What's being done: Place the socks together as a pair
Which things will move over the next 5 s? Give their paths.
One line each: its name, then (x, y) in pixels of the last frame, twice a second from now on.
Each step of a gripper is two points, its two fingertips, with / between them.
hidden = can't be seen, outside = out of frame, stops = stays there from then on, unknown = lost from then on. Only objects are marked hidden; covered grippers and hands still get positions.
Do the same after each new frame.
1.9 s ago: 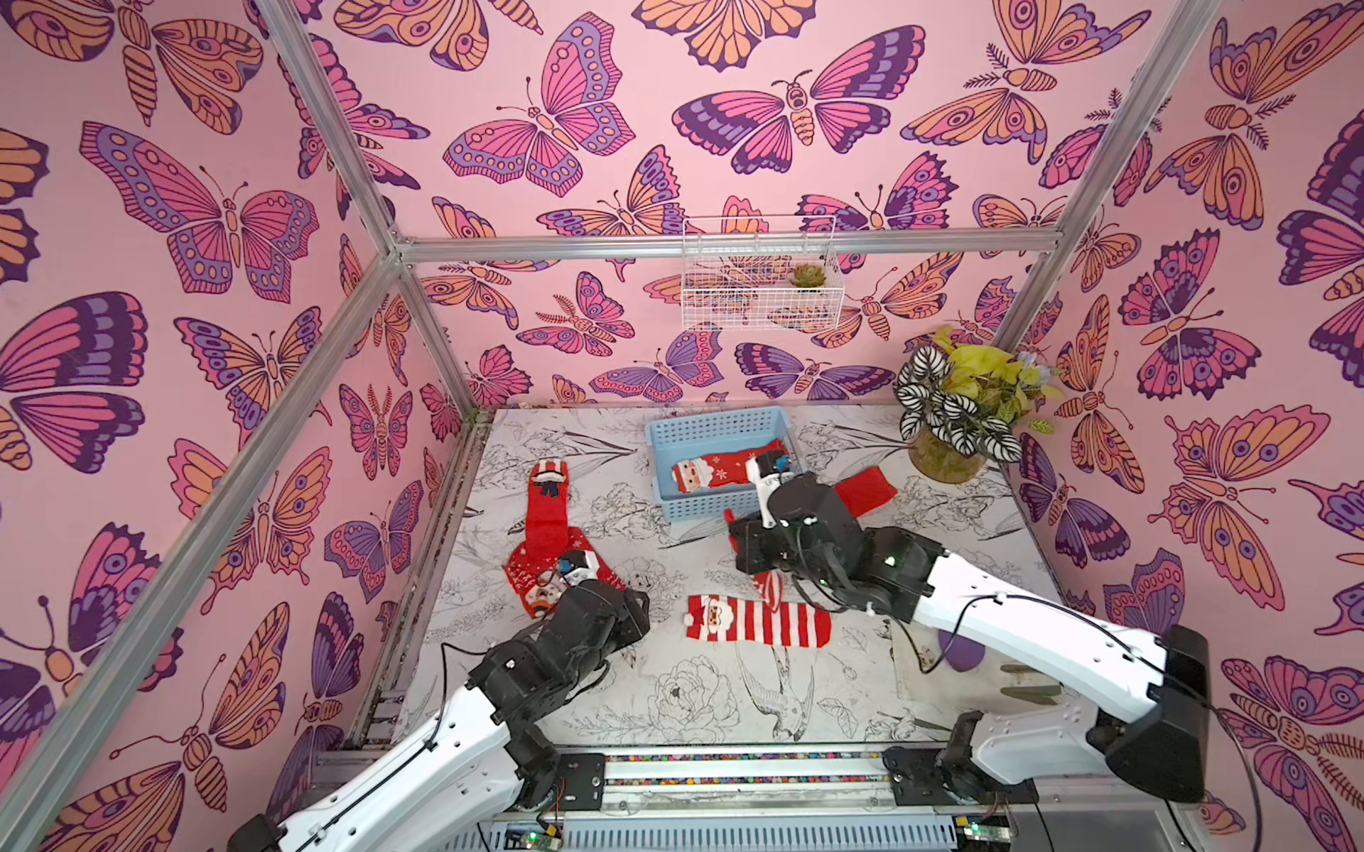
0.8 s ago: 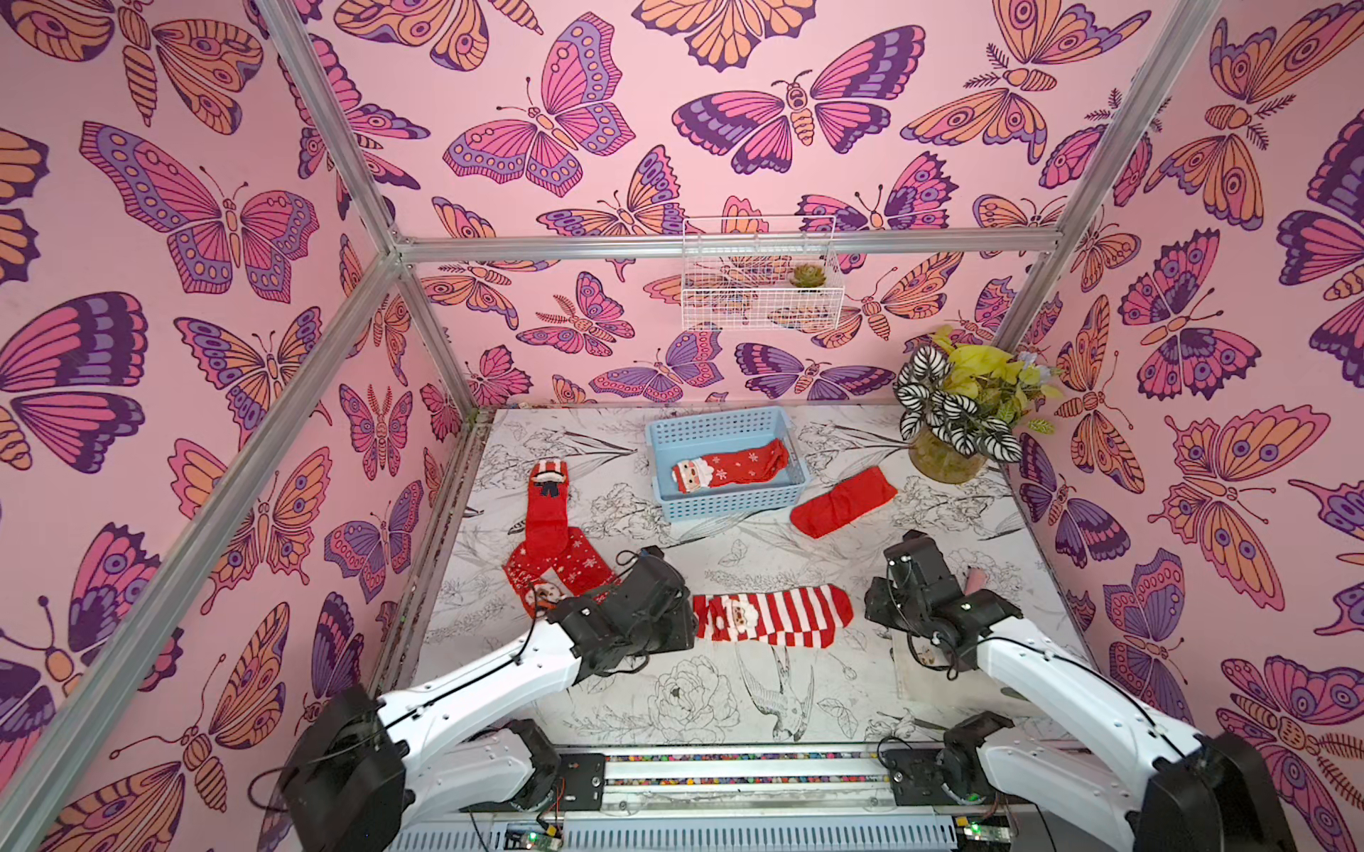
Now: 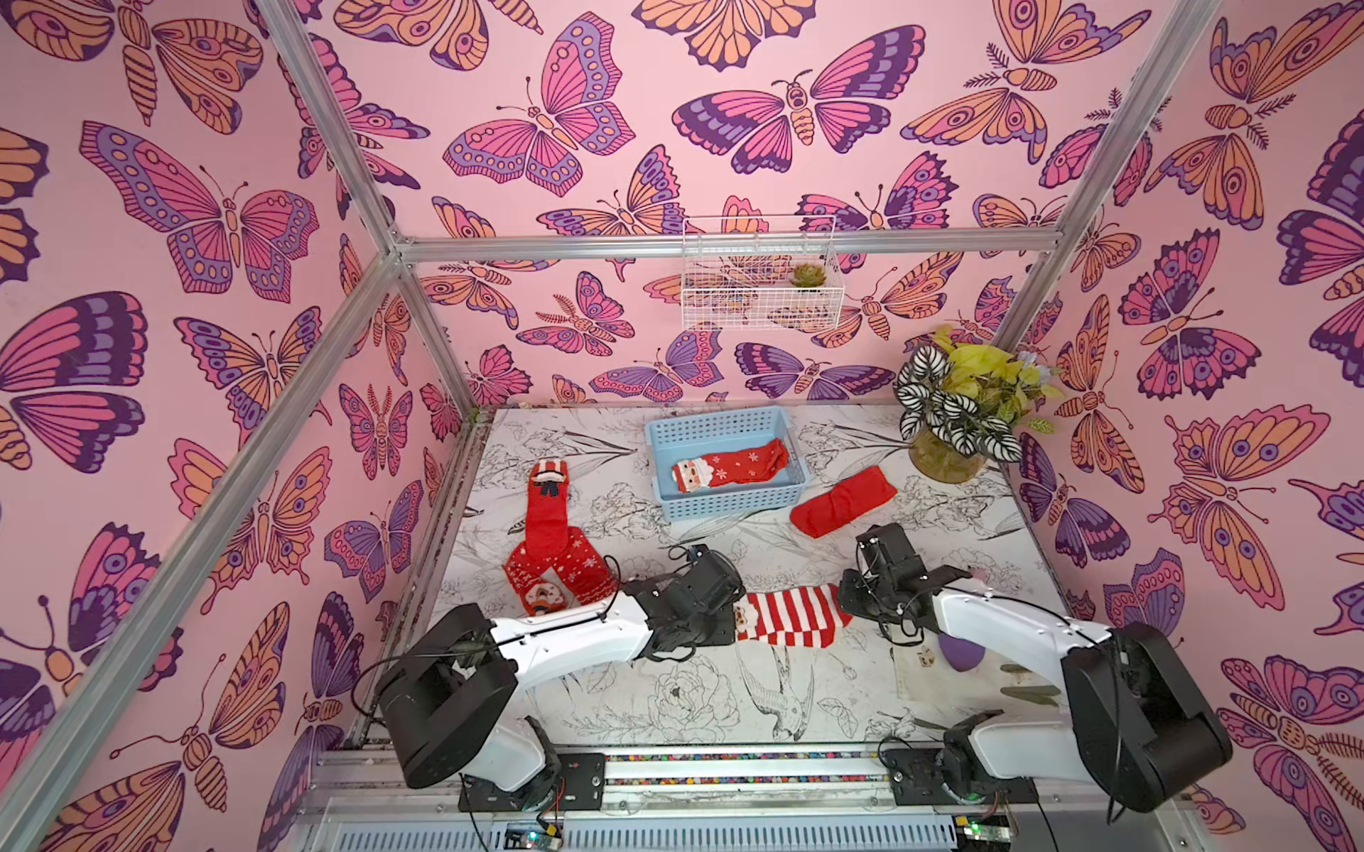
red and white striped sock: (780, 611) (780, 611) (772, 601) (763, 605) (761, 617) (761, 618) (761, 618) (761, 618) (761, 618) (766, 595) (761, 553)
red and white striped sock: (759, 622) (759, 622) (759, 622) (759, 622) (759, 622) (759, 622) (759, 622) (759, 622) (759, 622) (765, 599) (761, 557)
robot's left gripper: (712, 626)/(732, 625) (719, 621)/(734, 621) (722, 596)/(724, 597) (701, 597)/(703, 597) (695, 610)/(697, 610) (692, 615)/(694, 615) (681, 613)/(702, 613) (675, 609)/(701, 607) (686, 618)/(705, 616) (699, 617)/(701, 617) (704, 532)/(707, 531)
robot's right gripper: (836, 594)/(851, 598) (838, 597)/(845, 599) (841, 585)/(841, 586) (829, 608)/(830, 608) (829, 611)/(830, 611) (828, 613)/(829, 614) (825, 610)/(833, 612) (824, 612)/(841, 616) (816, 612)/(833, 617) (822, 617)/(823, 617) (821, 517)/(822, 517)

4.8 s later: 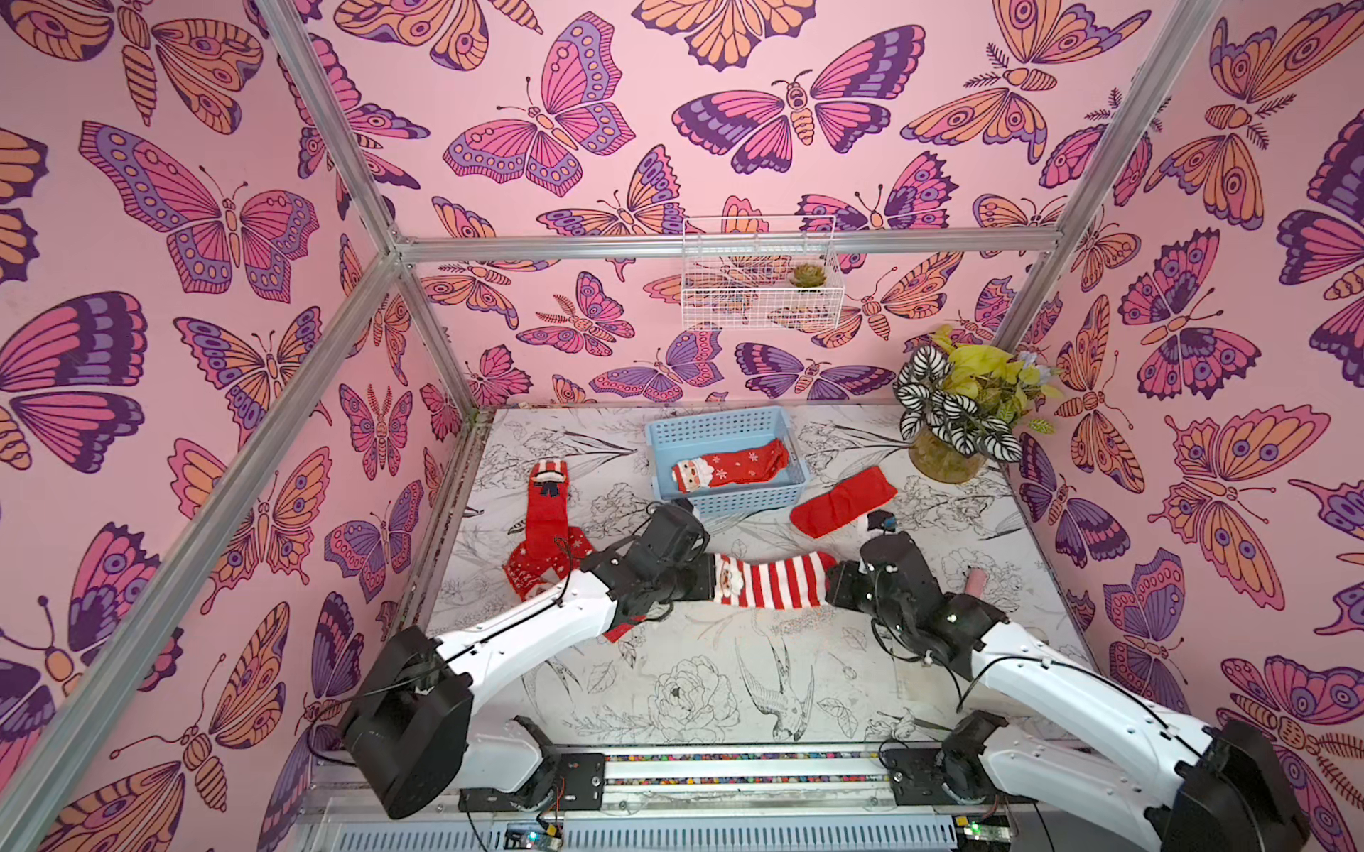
red and white striped sock: (769, 579) (745, 499) (730, 455) (729, 462) (729, 466) (729, 471) (729, 471) (725, 473) stops
red and white striped sock: (769, 584) (745, 502) (730, 457) (729, 464) (729, 469) (729, 473) (729, 473) (725, 475) stops
robot's left gripper: (710, 576)/(712, 576) (688, 470)/(690, 470) (684, 456)/(686, 456) (683, 466)/(685, 466) (674, 465)/(696, 468) (663, 433)/(695, 433) (647, 496)/(678, 492) (639, 501)/(669, 493) (632, 504)/(662, 495) (625, 512)/(656, 503) (627, 530)/(657, 521)
robot's right gripper: (827, 569)/(828, 569) (799, 439)/(800, 440) (781, 432)/(781, 433) (774, 432)/(775, 432) (769, 435)/(778, 436) (760, 429)/(774, 430) (739, 446)/(741, 446) (731, 462)/(732, 462) (716, 473)/(719, 473) (732, 466)/(736, 466) (736, 490)/(739, 489)

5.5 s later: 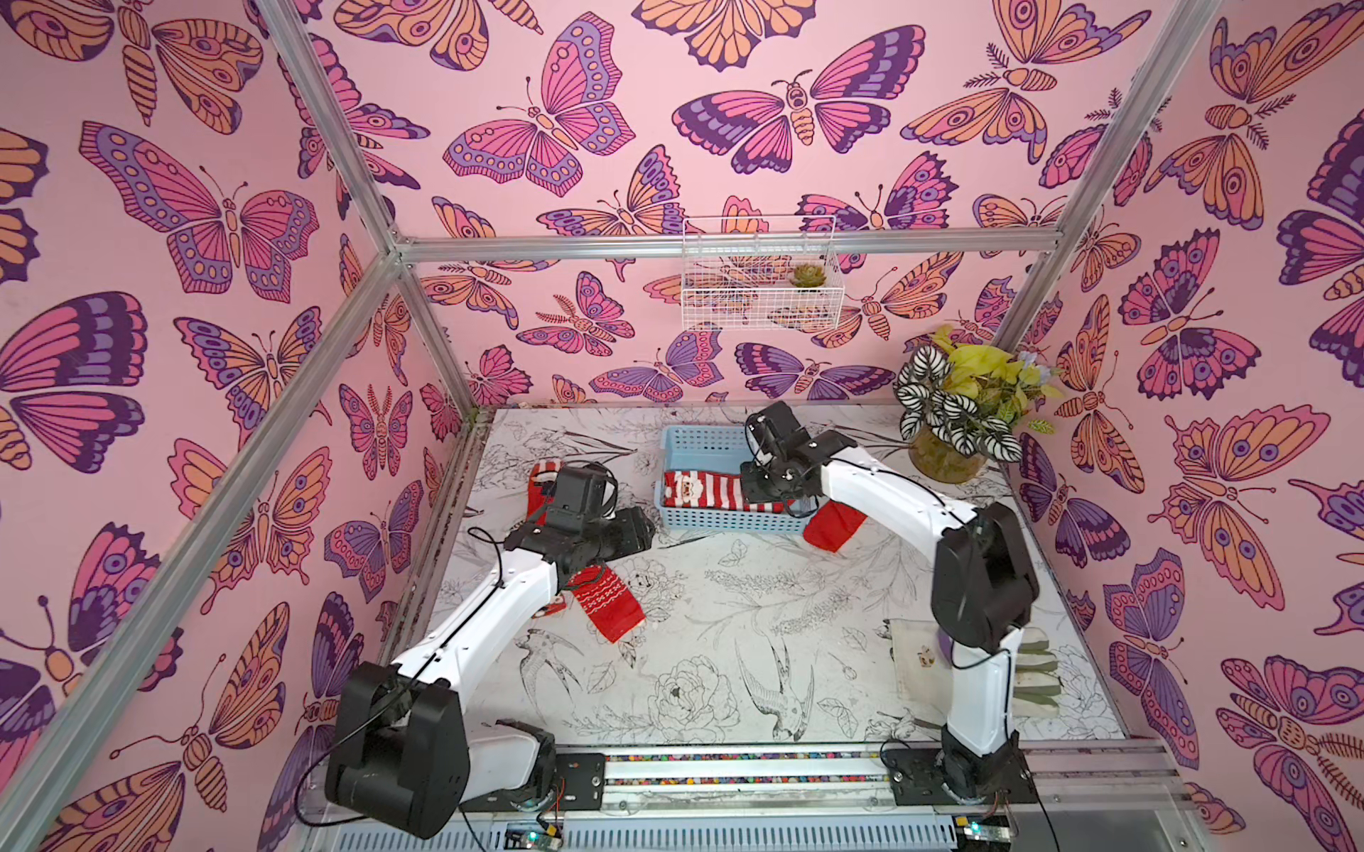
red sock with bear: (848, 507) (848, 507) (848, 507) (848, 507) (848, 507) (849, 507) (850, 516) (825, 552) (751, 583) (821, 596) (821, 596)
robot's left gripper: (626, 538)/(656, 529) (637, 591)/(668, 586) (636, 614)/(667, 605) (633, 621)/(664, 610) (633, 625)/(664, 614) (633, 626)/(663, 616) (633, 627)/(663, 616) (645, 616)/(673, 605) (643, 608)/(668, 595) (647, 618)/(673, 605) (723, 622)/(745, 619)
robot's right gripper: (749, 487)/(752, 487) (841, 531)/(850, 533) (842, 545)/(856, 551) (825, 540)/(839, 547) (825, 542)/(839, 552) (822, 538)/(834, 549) (835, 548)/(836, 549) (828, 540)/(829, 541) (760, 542)/(760, 543) (904, 570)/(926, 590) (866, 584)/(877, 589)

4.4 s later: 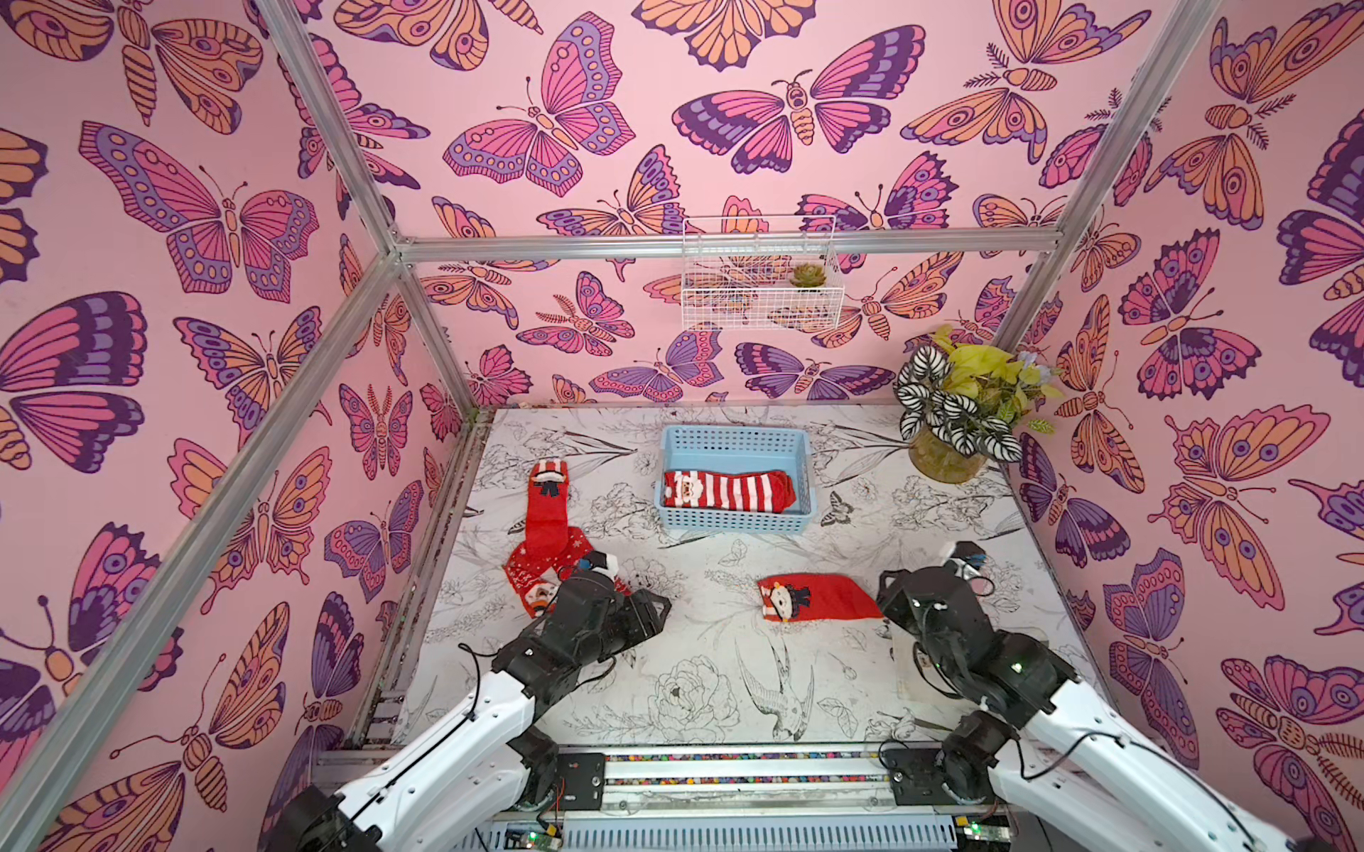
red sock with bear: (821, 596) (821, 596) (821, 596) (825, 596) (812, 594) (767, 603) (754, 609) stops
robot's left gripper: (643, 617)/(669, 603) (706, 623)/(729, 618) (754, 609)/(773, 607) (765, 602)/(771, 601) (752, 605)/(753, 604) (716, 604)/(717, 604) (659, 606)/(690, 603) (578, 535)/(627, 519) (546, 524)/(586, 500) (557, 523)/(584, 523) (553, 538)/(574, 542)
robot's right gripper: (881, 573)/(902, 590) (874, 579)/(892, 589) (858, 585)/(864, 588) (869, 580)/(873, 584) (861, 579)/(863, 581) (820, 590)/(823, 591) (800, 571)/(805, 572) (806, 574)/(811, 574) (802, 570)/(807, 570) stops

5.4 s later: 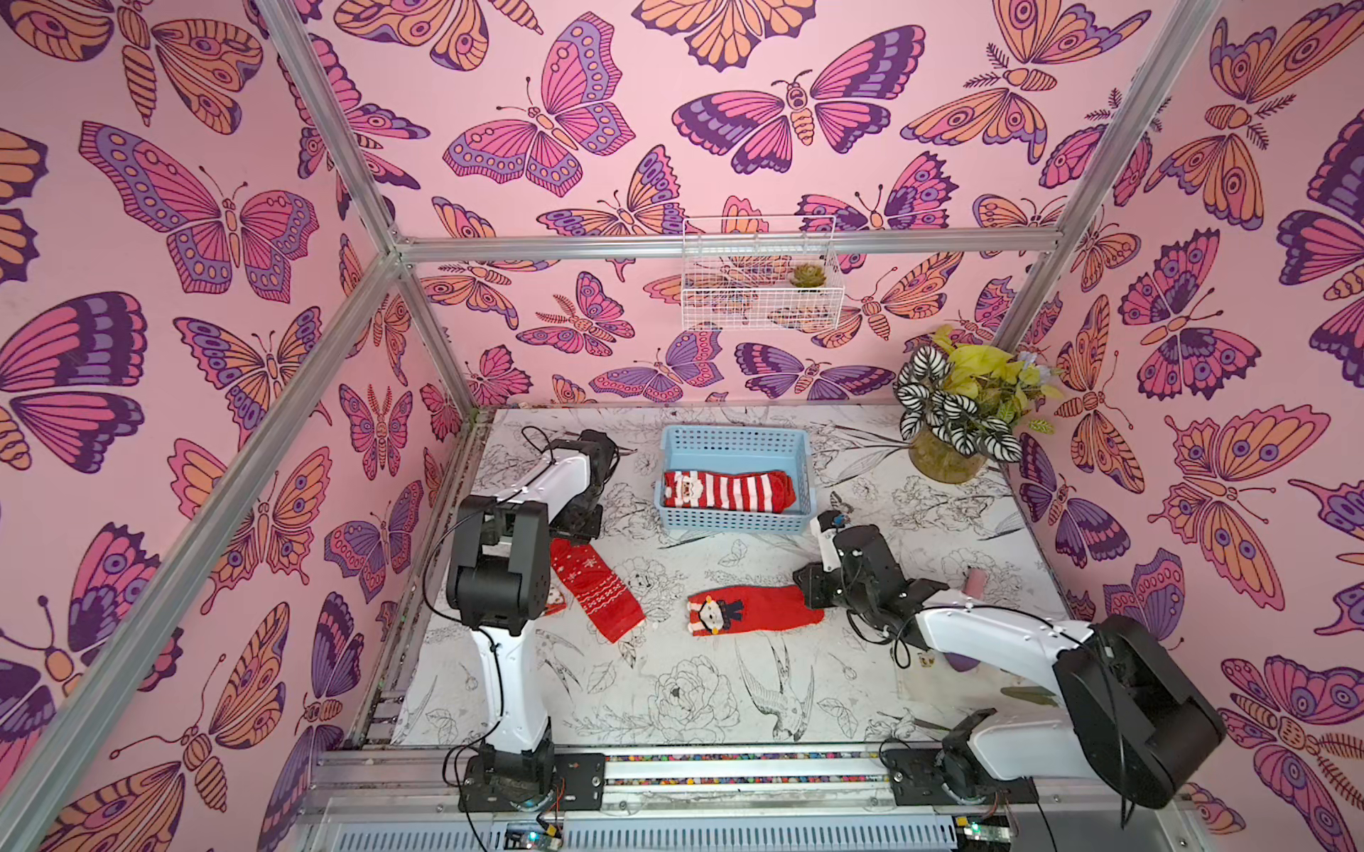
red sock with bear: hidden hidden hidden hidden (618, 519) (651, 539) (667, 549) (710, 567) (723, 580) (768, 599) (804, 611)
robot's left gripper: (554, 540)/(573, 543) (550, 540)/(565, 543) (562, 529)/(563, 529) (590, 479)/(591, 479) (613, 478)/(613, 477) (643, 507)/(644, 506) (664, 514)/(664, 513) (645, 545)/(667, 518) (624, 586)/(656, 561) (633, 602)/(667, 581) (682, 625)/(710, 617)
robot's right gripper: (792, 575)/(798, 574) (792, 575)/(798, 575) (791, 574)/(798, 574) (779, 571)/(785, 569) (769, 568)/(778, 563) (694, 545)/(708, 534) (676, 539)/(689, 531) (709, 536)/(710, 536) (723, 553)/(723, 552) (802, 571)/(803, 571) (868, 606)/(869, 607)

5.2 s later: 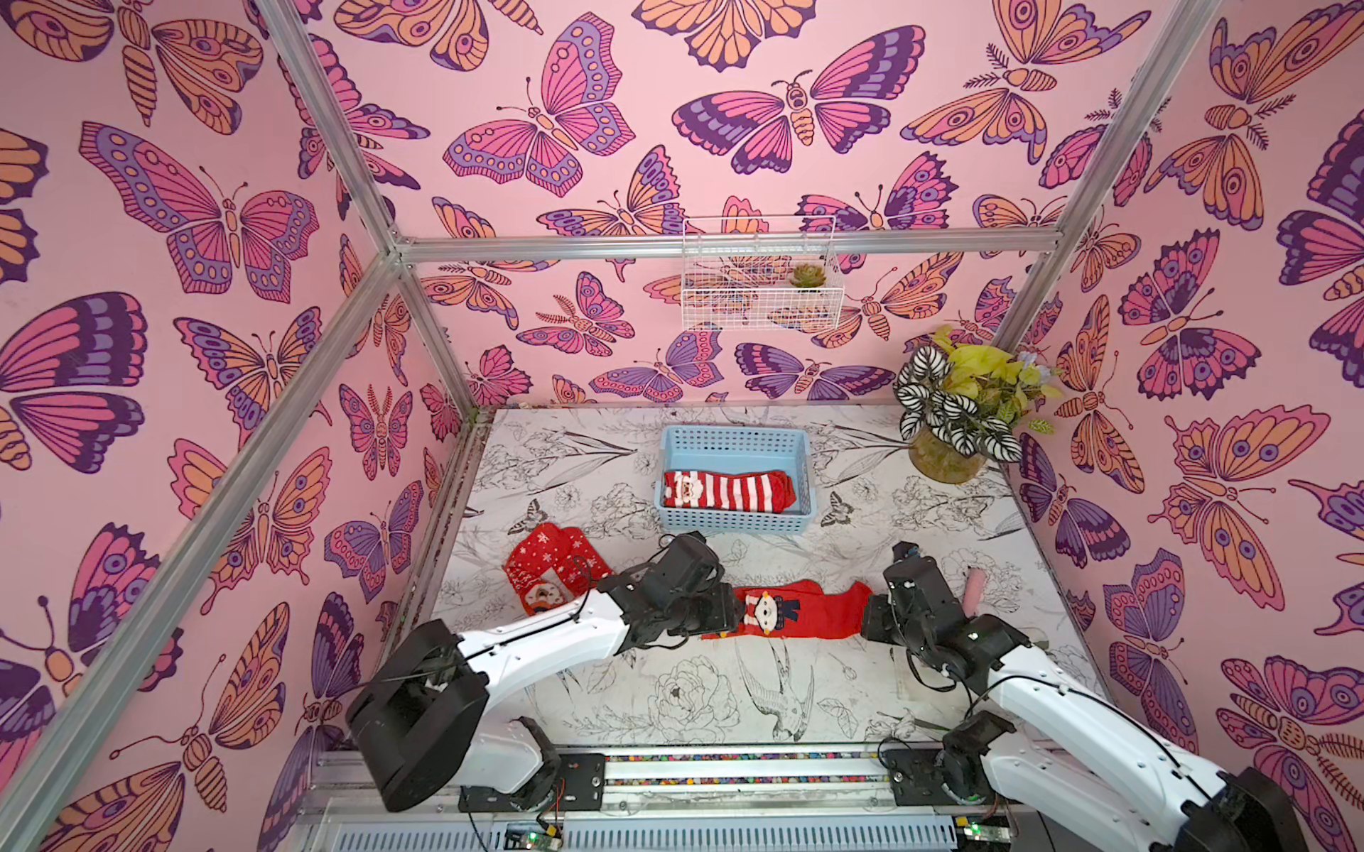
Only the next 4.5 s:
red sock with bear: (804, 611) (803, 611) (798, 607) (780, 599) (769, 603) stops
robot's left gripper: (717, 614)/(743, 610) (736, 611)/(756, 608) (753, 606)/(755, 606) (722, 612)/(723, 612) (699, 607)/(700, 607) (697, 613)/(699, 613) (685, 618)/(708, 614) (678, 631)/(709, 623) (691, 634)/(711, 628) (698, 632)/(704, 630)
robot's right gripper: (867, 608)/(868, 608) (861, 609)/(863, 609) (859, 600)/(859, 600) (841, 580)/(842, 580) (818, 580)/(819, 580) (814, 585)/(814, 585) (818, 585)/(826, 586) (815, 585)/(835, 588) (810, 590)/(828, 593) (807, 594)/(818, 597)

